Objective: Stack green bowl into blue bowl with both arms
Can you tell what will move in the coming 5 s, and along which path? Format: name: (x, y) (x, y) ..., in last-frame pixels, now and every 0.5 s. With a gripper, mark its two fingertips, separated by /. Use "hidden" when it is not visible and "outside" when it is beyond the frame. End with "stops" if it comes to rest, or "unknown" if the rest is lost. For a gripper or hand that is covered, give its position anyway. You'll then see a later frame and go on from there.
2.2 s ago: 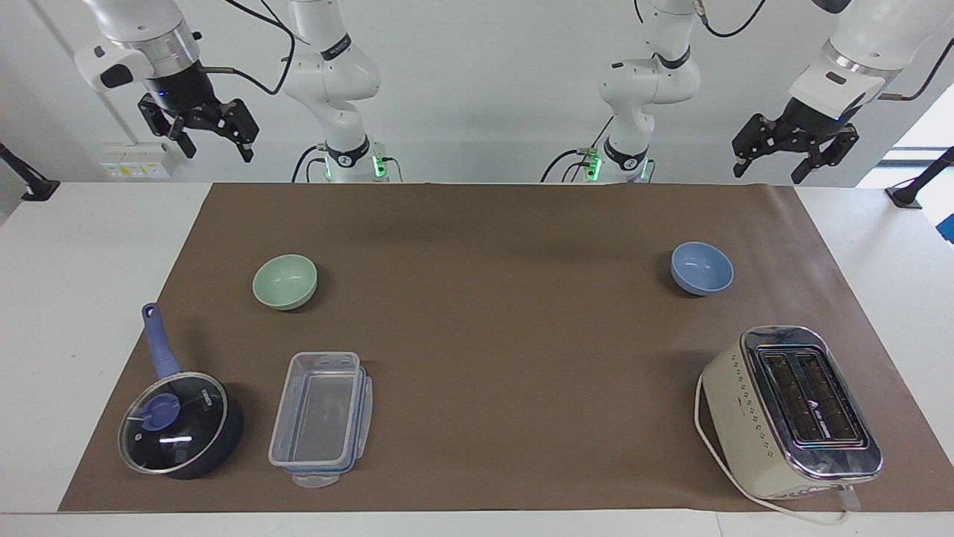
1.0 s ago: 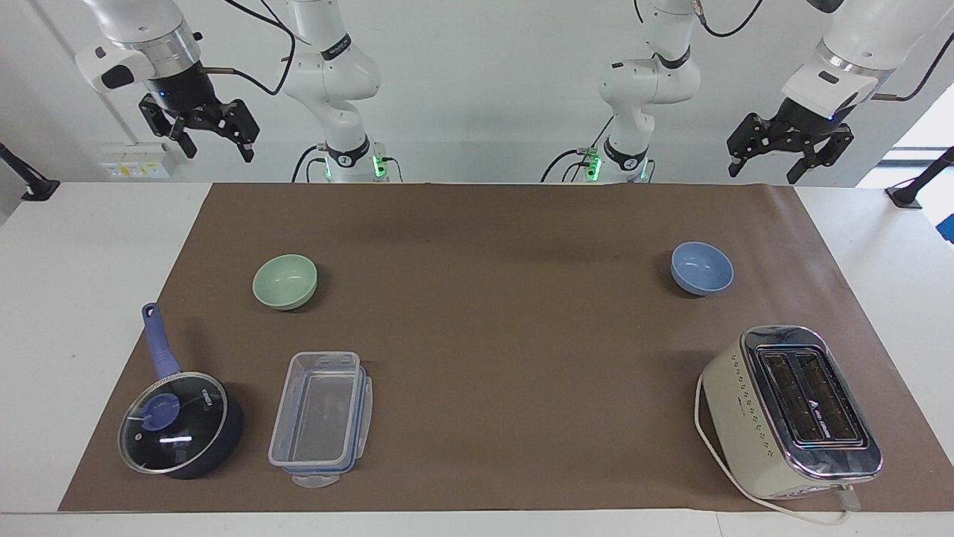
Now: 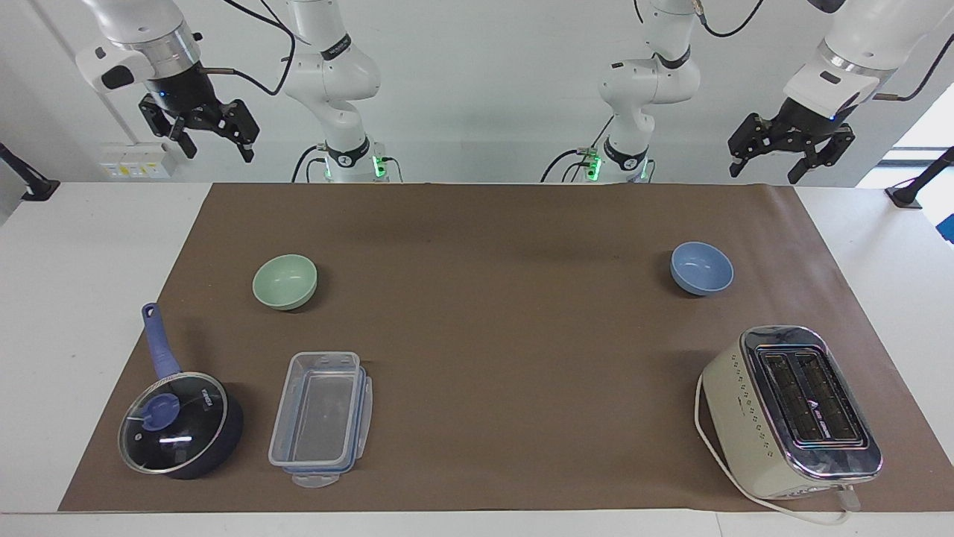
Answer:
blue bowl: (702, 268) (702, 268) (702, 268) (702, 268) (702, 268) (702, 268) (702, 268) (702, 268) (698, 265) (690, 257) (636, 253)
robot's left gripper: (736, 173)/(791, 179) (737, 173)/(791, 179) (739, 174)/(792, 180) (749, 205)/(796, 216) (739, 238)/(778, 252) (728, 248)/(763, 262) (725, 254)/(759, 267) (715, 260)/(746, 271) (709, 270)/(721, 274) (709, 268)/(711, 269) (684, 265)/(686, 265)

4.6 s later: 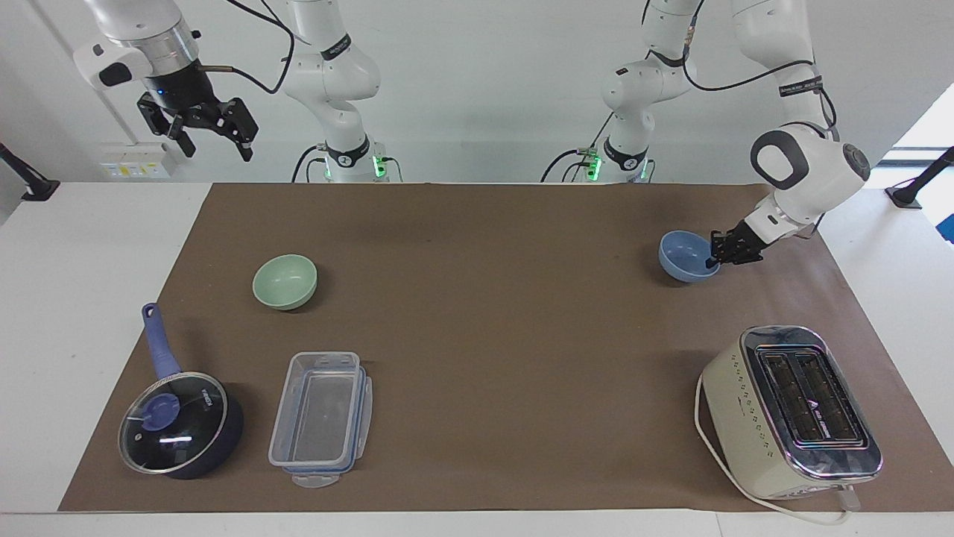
blue bowl: (689, 257) (625, 253) (557, 248) (516, 259) (492, 269) stops
robot's left gripper: (708, 267)/(710, 267) (672, 265)/(674, 265) (581, 255)/(583, 255) (521, 261)/(523, 261) (515, 274)/(517, 274) (504, 277)/(527, 278) (523, 266)/(562, 270) (611, 229)/(657, 235) (712, 202)/(763, 208) (724, 184)/(777, 190) (711, 182)/(766, 187)
robot's right gripper: (193, 153)/(247, 157) (193, 153)/(247, 157) (193, 153)/(247, 157) (193, 153)/(247, 157) (193, 153)/(247, 157) (194, 154)/(247, 158) (202, 179)/(254, 183) (223, 246)/(268, 248) (231, 285)/(273, 286) (234, 291)/(275, 287) (246, 292)/(271, 290)

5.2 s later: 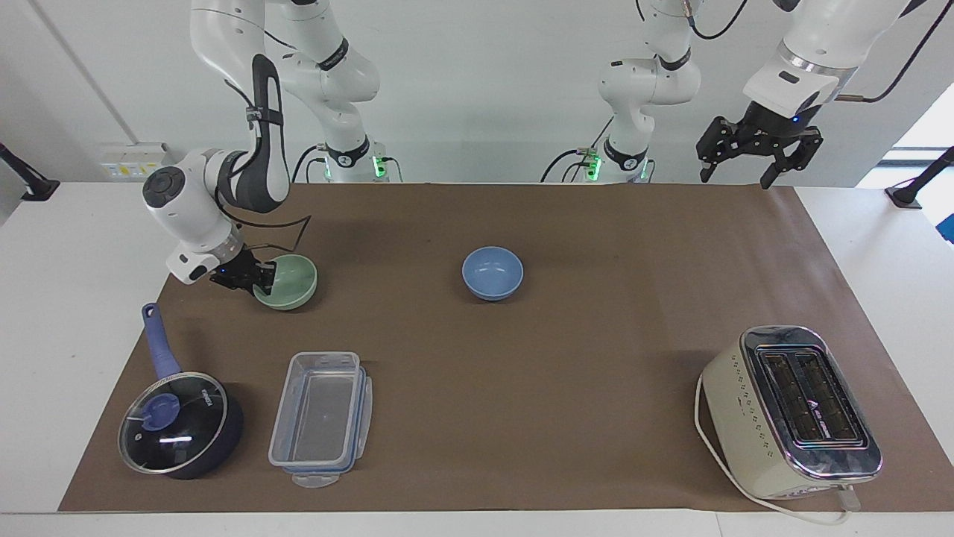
green bowl: (285, 282) (286, 277) (311, 258) (395, 259) (457, 258) (487, 261) (491, 261) (500, 262) (500, 263) (496, 265) (494, 270)
robot's right gripper: (255, 293)/(269, 292) (259, 283)/(261, 283) (283, 268)/(286, 268) (370, 270)/(372, 269) (436, 263)/(438, 262) (461, 266)/(463, 266) (461, 266)/(463, 266) (472, 268)/(474, 268) (471, 270)/(473, 269) (468, 270)/(470, 270) (458, 272)/(478, 269)

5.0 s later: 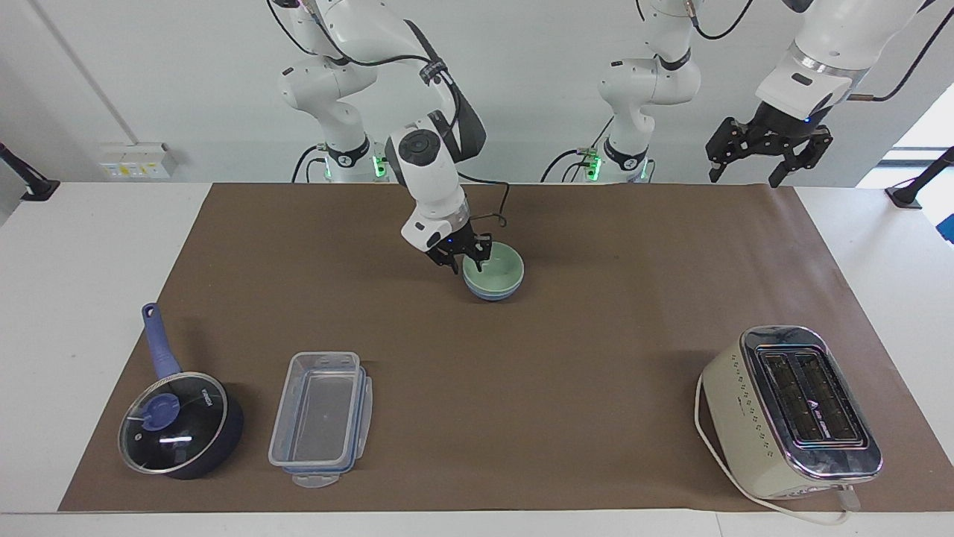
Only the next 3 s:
robot's right gripper: (457, 272)/(479, 269) (414, 275)/(454, 273) (339, 245)/(382, 248) (292, 205)/(335, 212) (229, 202)/(273, 208) (182, 170)/(233, 176) (183, 152)/(236, 158)

